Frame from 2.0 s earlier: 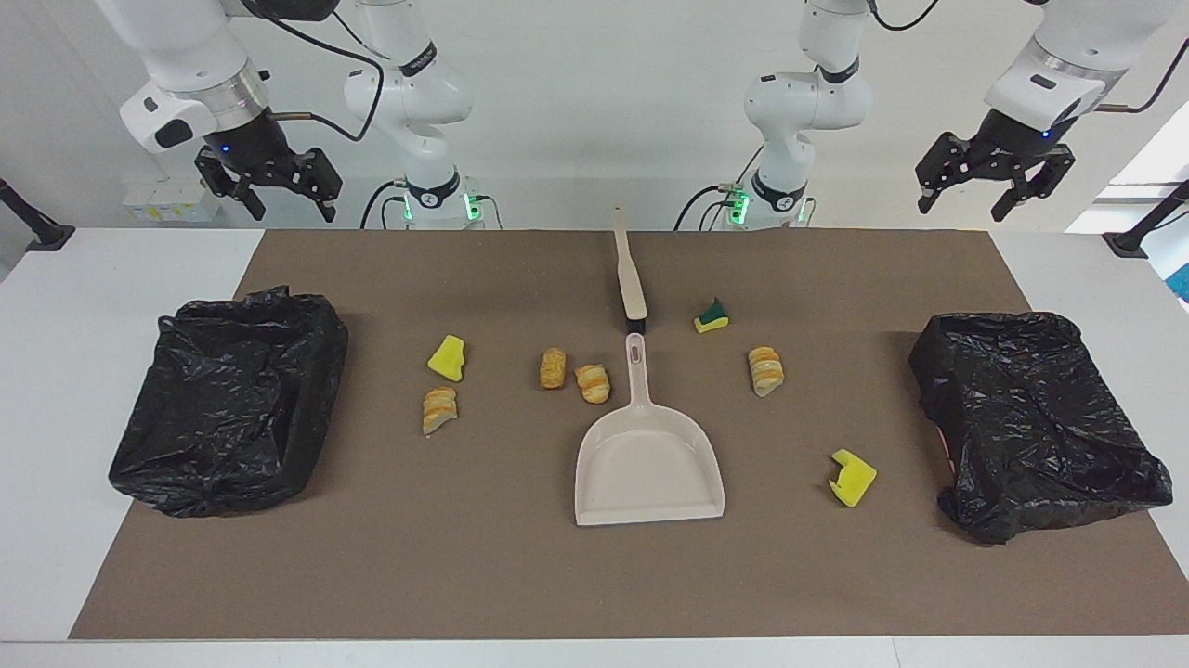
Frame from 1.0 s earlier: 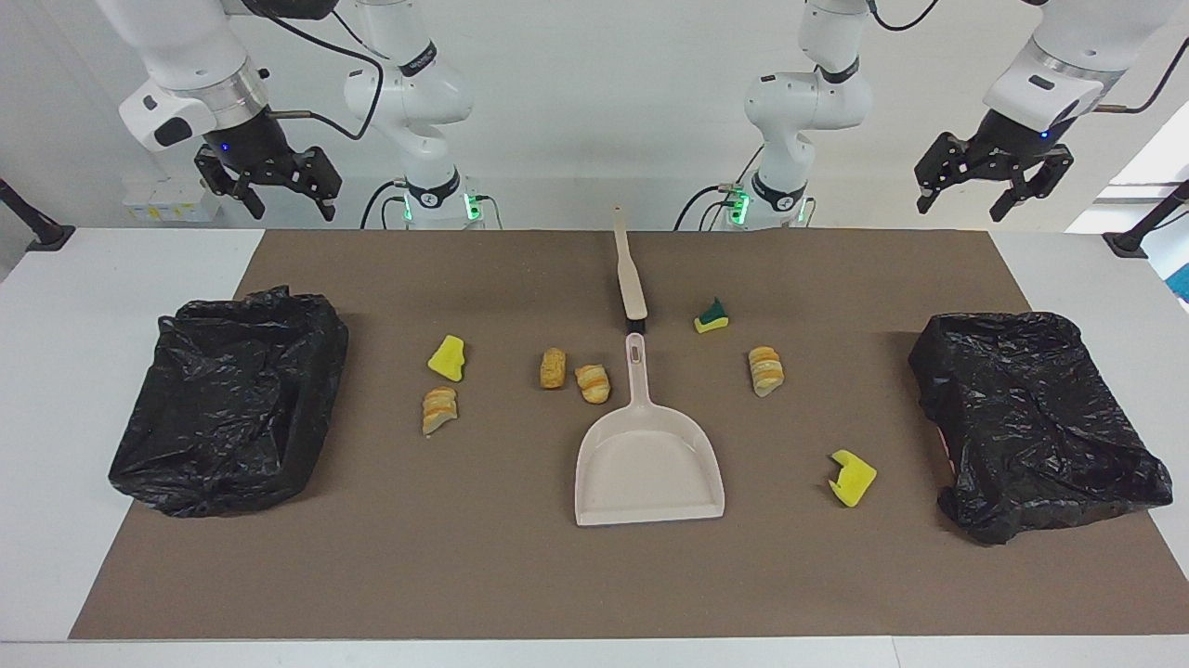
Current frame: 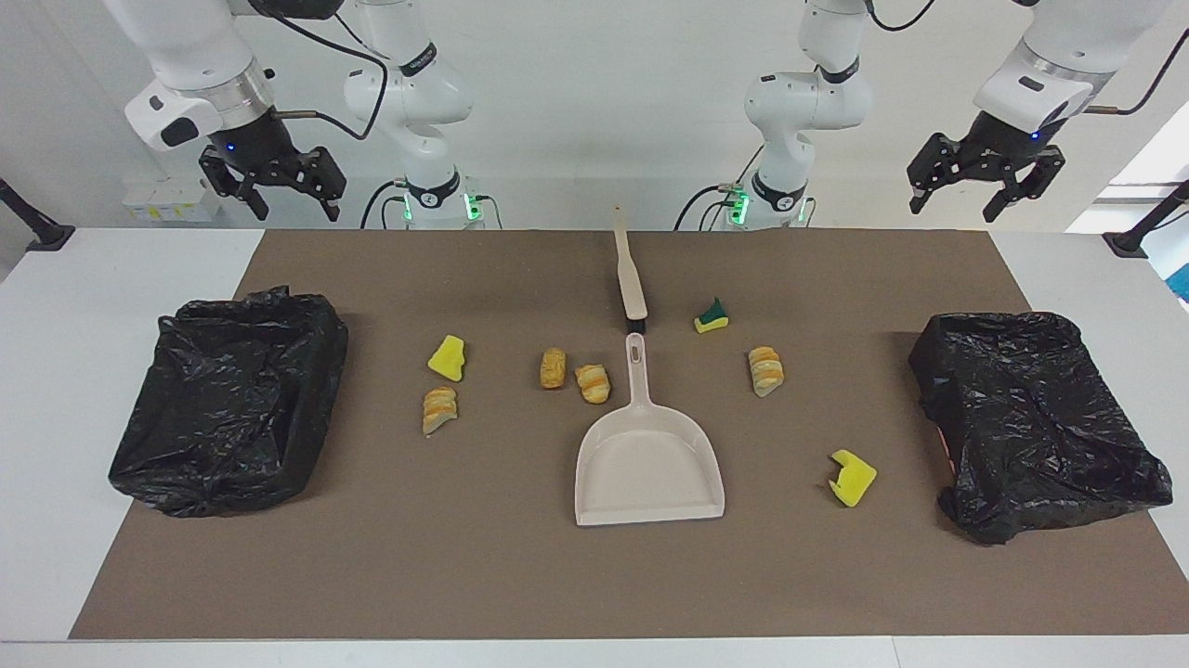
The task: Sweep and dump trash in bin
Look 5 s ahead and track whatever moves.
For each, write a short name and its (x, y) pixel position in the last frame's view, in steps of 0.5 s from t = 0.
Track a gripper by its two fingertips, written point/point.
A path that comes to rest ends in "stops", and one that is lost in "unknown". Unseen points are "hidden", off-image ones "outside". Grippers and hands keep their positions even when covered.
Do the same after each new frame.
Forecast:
beige hand brush: (630, 280) (630, 280) (630, 280) (630, 280) (630, 280) (630, 280) (630, 280) (630, 280) (630, 280) hidden (731, 308)
robot's left gripper: (919, 209)/(987, 216) (891, 207)/(959, 216) (852, 196)/(919, 207) (791, 198)/(853, 208) (703, 220)/(758, 225) (649, 223)/(698, 227) (613, 227)/(657, 229) (603, 232)/(642, 235) (614, 238)/(627, 238) (636, 239)/(648, 240) (732, 252)/(745, 254)
robot's right gripper: (267, 216)/(332, 217) (267, 216)/(333, 217) (268, 217)/(334, 218) (275, 232)/(341, 232) (299, 265)/(366, 263) (344, 293)/(410, 288) (419, 326)/(481, 318) (488, 358)/(546, 350) (550, 382)/(606, 375) (611, 394)/(663, 389) (620, 394)/(655, 390)

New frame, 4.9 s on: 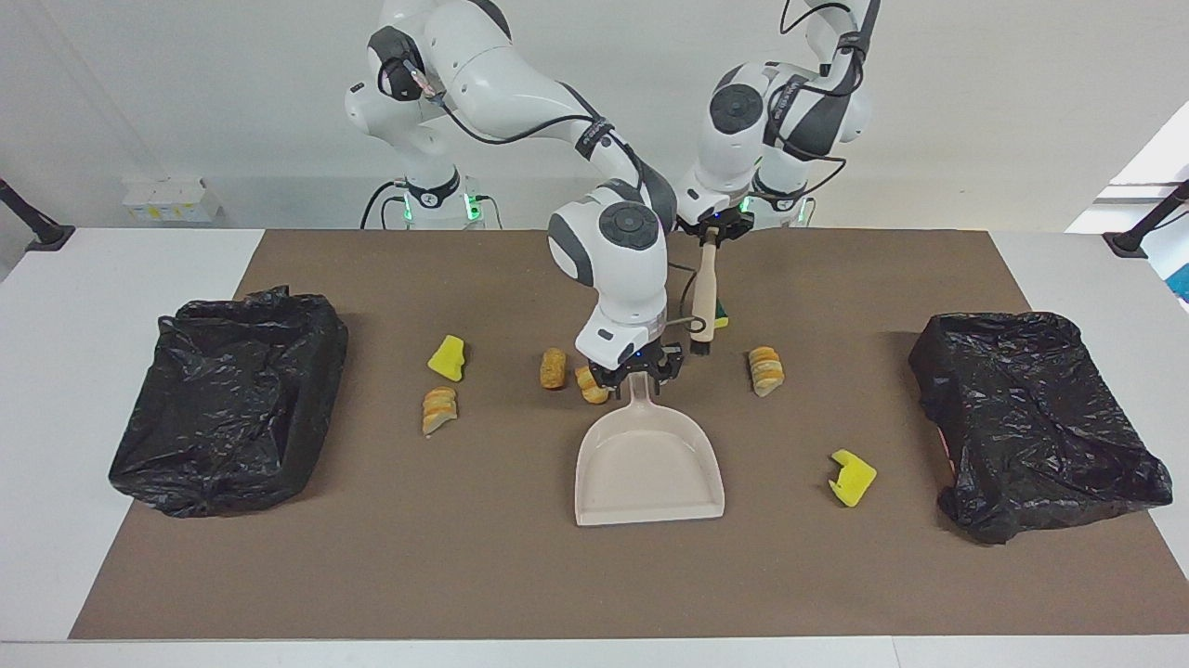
beige dustpan: (648, 456) (648, 456) (648, 458) (647, 460) (666, 448) (620, 418) (615, 408) (627, 412) (639, 424) (641, 425) (628, 413)
beige hand brush: (704, 293) (799, 344) (882, 425) (910, 469) (890, 463) (834, 416) (778, 378) (763, 347) (785, 326) (789, 315) (788, 315)
yellow sponge piece: (853, 477) (853, 477) (853, 477) (853, 477) (848, 474) (798, 431) (745, 398) (716, 383) stops
robot's left gripper: (701, 245)/(714, 246) (799, 285)/(814, 287) (882, 360)/(899, 364) (925, 412)/(943, 417) (907, 406)/(923, 413) (854, 358)/(869, 365) (766, 310)/(780, 315) (760, 274)/(775, 274) (760, 275)/(772, 269) (743, 277)/(753, 270) (742, 277)/(752, 270)
robot's right gripper: (619, 396)/(655, 392) (623, 381)/(657, 378) (622, 364)/(648, 362) (619, 368)/(636, 366) (620, 361)/(637, 356) (545, 345)/(559, 333) (539, 343)/(549, 328) (548, 369)/(558, 355) (551, 389)/(565, 369) (561, 389)/(570, 377) (533, 375)/(540, 361)

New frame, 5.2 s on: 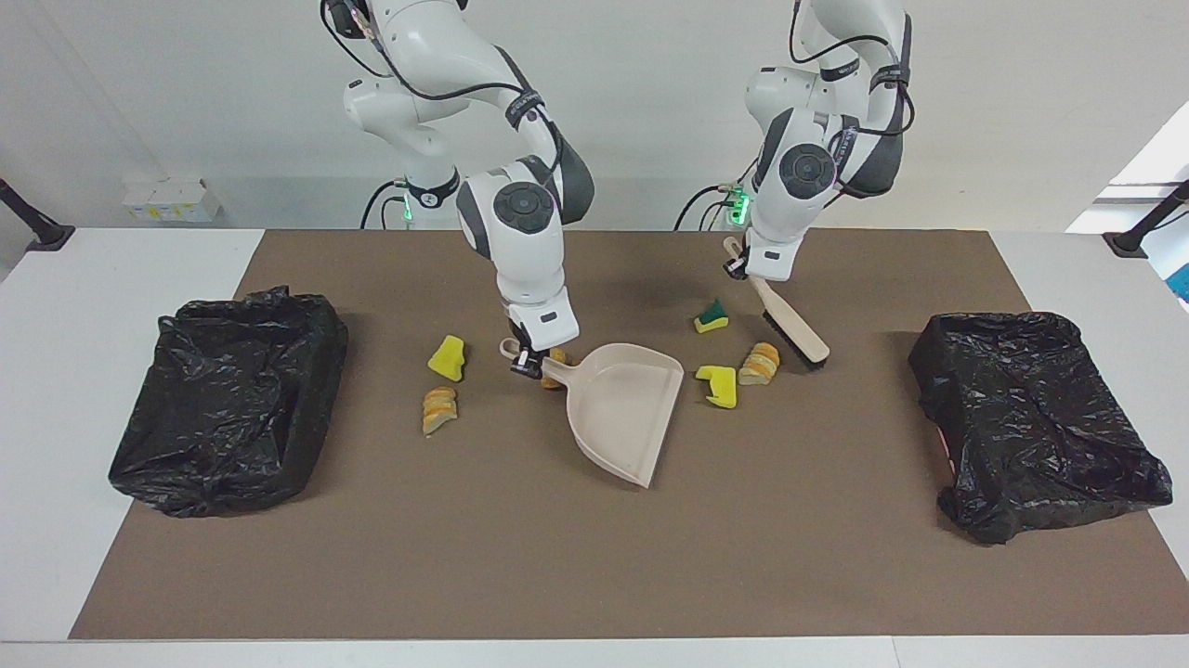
beige dustpan: (619, 405) (610, 381) (618, 363) (620, 362) (630, 364) (631, 364) (639, 364) (641, 364) (642, 364) (650, 371) (654, 386)
beige hand brush: (788, 315) (767, 319) (689, 316) (682, 304) (693, 267) (712, 265) (706, 292) (695, 310) (667, 326) (671, 300) (685, 270)
yellow sponge piece: (717, 384) (717, 384) (653, 397) (646, 396) (643, 392) (644, 392) (653, 392) (656, 392) (660, 394) (668, 401) (669, 417)
green and yellow sponge piece: (711, 317) (711, 317) (706, 319) (704, 319) (700, 319) (700, 319) (696, 321) (686, 333) hidden (641, 347) (648, 358)
striped croissant piece: (758, 364) (755, 365) (678, 374) (668, 373) (652, 364) (653, 363) (660, 362) (663, 362) (655, 370) (660, 377) (669, 393)
robot's left gripper: (737, 276)/(749, 270) (719, 282)/(731, 279) (678, 271)/(691, 272) (648, 250)/(661, 252) (668, 211)/(680, 209) (678, 224)/(688, 217) (659, 260)/(667, 252) (634, 283)/(643, 277) (625, 275)/(637, 274) (657, 228)/(669, 228) (668, 216)/(681, 216)
robot's right gripper: (528, 369)/(533, 354) (535, 353)/(536, 338) (548, 351)/(548, 337) (553, 357)/(552, 343) (557, 359)/(556, 345) (560, 361)/(558, 348) (565, 367)/(563, 354) (567, 368)/(565, 355) (567, 369)/(565, 356) (577, 378)/(576, 365) (573, 385)/(573, 371)

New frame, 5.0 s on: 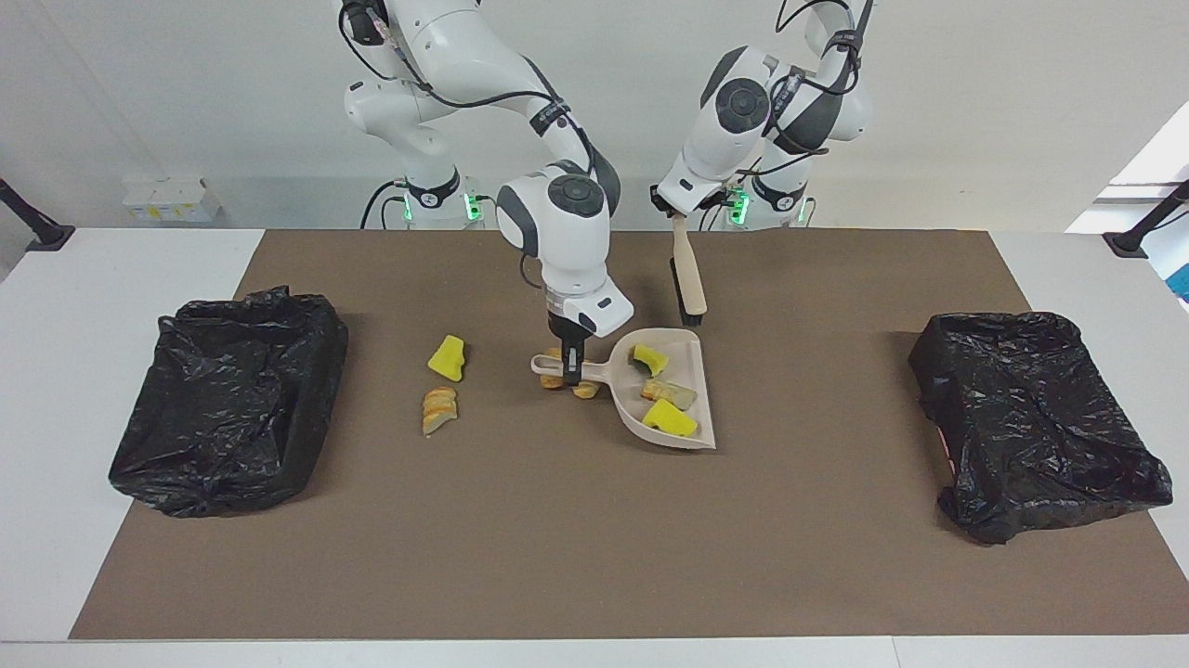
beige dustpan: (654, 386) (591, 374) (486, 372) (365, 357) (266, 351) (223, 346) (191, 341) (163, 336) (141, 334) (142, 328) (129, 319)
beige hand brush: (686, 269) (677, 266) (659, 267) stops
yellow sponge piece: (669, 417) (603, 412) (481, 415) (348, 399) (236, 392) (188, 385) (172, 381) (163, 376) (160, 369) (175, 363) (158, 354)
green and yellow sponge piece: (648, 358) (592, 345) (496, 338) (383, 320) (287, 315) (247, 312) (240, 315) (244, 320) (280, 325) stops
striped croissant piece: (669, 393) (608, 383) (498, 383) (375, 368) (270, 361) (228, 355) (221, 355) (222, 362) (232, 412) stops
robot's left gripper: (668, 216)/(681, 215) (656, 219)/(668, 218) (641, 226)/(652, 225) (643, 228)/(655, 227) (639, 233)/(659, 232) (635, 245)/(675, 245) (685, 242)/(738, 247) (772, 220)/(833, 229) (844, 213)/(910, 224) (872, 216)/(942, 225) (878, 218)/(947, 226)
robot's right gripper: (572, 385)/(573, 371) (486, 367)/(489, 351) (389, 354)/(397, 338) (255, 330)/(267, 314) (151, 307)/(167, 292) (100, 288)/(118, 274) (53, 298)/(68, 283) (40, 291)/(52, 275) (4, 296)/(12, 278) (13, 288)/(19, 270) outside

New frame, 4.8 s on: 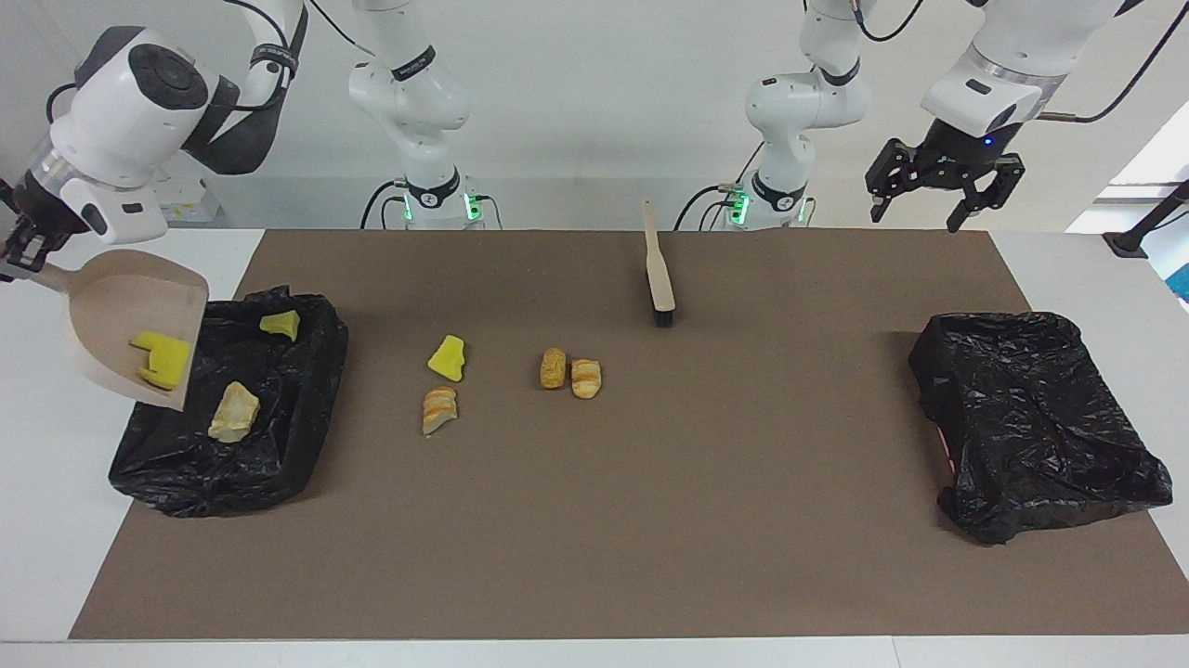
beige dustpan: (132, 323) (125, 314) (126, 303) (115, 295) (134, 323) (165, 330) (195, 327) (239, 335) (321, 356) (464, 386) (560, 393)
yellow sponge piece: (162, 358) (153, 350) (163, 340) (160, 335) (182, 359) (190, 377) (190, 390) stops
robot's right gripper: outside/(6, 258) (48, 278)/(55, 262) (7, 244)/(14, 227) (2, 236)/(5, 218) (16, 265)/(23, 249) (16, 247)/(27, 233) (93, 257)/(109, 245) (177, 269)/(196, 259) (301, 280)/(321, 274) (437, 301)/(456, 297) (554, 310)/(572, 308)

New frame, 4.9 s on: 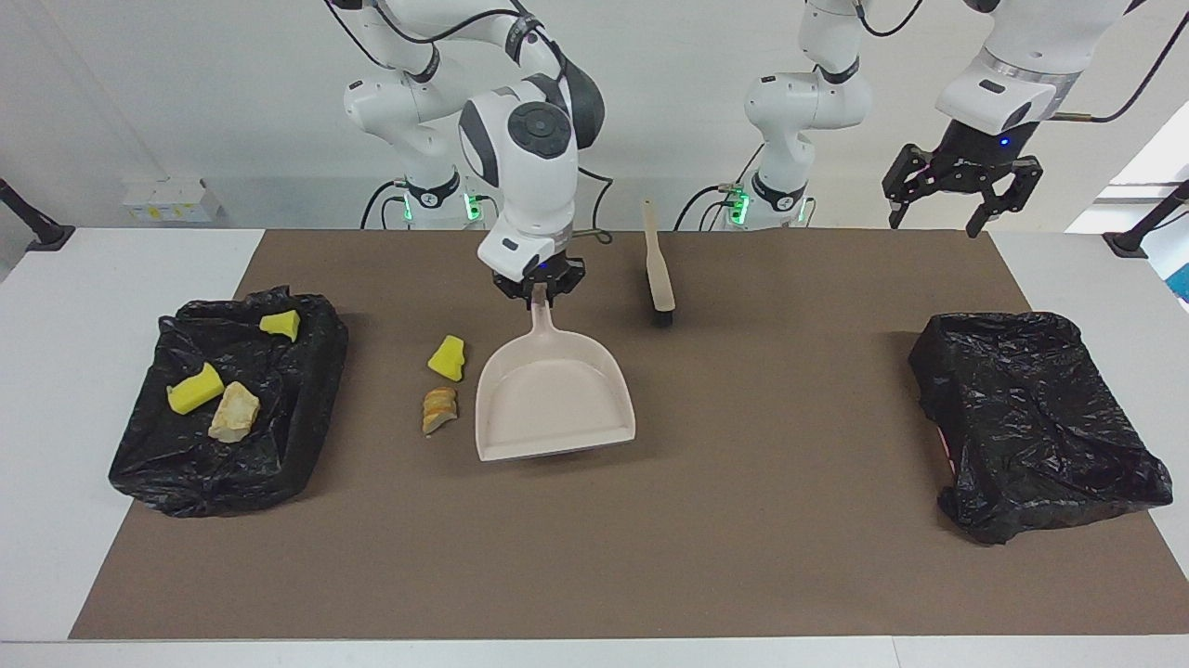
beige dustpan: (552, 392) (613, 403) (659, 430) (674, 440) (674, 440) (674, 440) (674, 440) (674, 440) (674, 441) (674, 429) (680, 395)
beige hand brush: (658, 275) (658, 275) hidden hidden (658, 275) (658, 275) (658, 275) (658, 275) (653, 273) (630, 272) (584, 291)
robot's left gripper: (899, 224)/(971, 231) (903, 225)/(975, 232) (903, 229)/(976, 237) (892, 241)/(964, 249) (806, 308)/(873, 318) (712, 355)/(772, 362) (653, 363)/(704, 368) (653, 364)/(693, 368) (663, 365)/(679, 366) (685, 359)/(702, 364) (724, 326)/(738, 335)
robot's right gripper: (542, 308)/(559, 306) (627, 340)/(644, 340) (655, 362)/(673, 361) (643, 344)/(694, 341) (640, 289)/(688, 287) (632, 238)/(675, 237) (632, 228)/(659, 227) (639, 233)/(664, 232) (643, 236)/(656, 235) (629, 227)/(641, 228) (581, 241)/(594, 242)

